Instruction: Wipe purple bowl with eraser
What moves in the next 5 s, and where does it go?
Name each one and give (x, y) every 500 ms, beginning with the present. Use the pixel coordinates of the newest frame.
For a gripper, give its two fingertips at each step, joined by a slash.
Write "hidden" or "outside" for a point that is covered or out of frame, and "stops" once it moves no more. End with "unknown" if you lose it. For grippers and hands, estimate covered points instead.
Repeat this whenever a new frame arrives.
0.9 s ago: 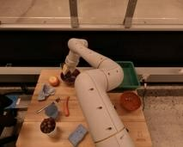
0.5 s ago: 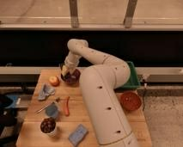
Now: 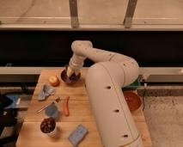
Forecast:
dark eraser: (73, 77) (74, 77) (75, 77) (75, 77) (77, 75) (71, 74) (70, 77) (74, 78) (72, 75) (70, 78) (73, 78)
robot's right gripper: (71, 75)/(72, 75) (71, 72)/(72, 72) (66, 73)/(67, 73) (73, 76)/(74, 76) (75, 73)/(76, 73) (69, 72)/(70, 72) (68, 75)/(69, 75) (73, 76)/(74, 76) (71, 74)/(72, 73) (66, 77)/(67, 77) (72, 77)/(73, 77)

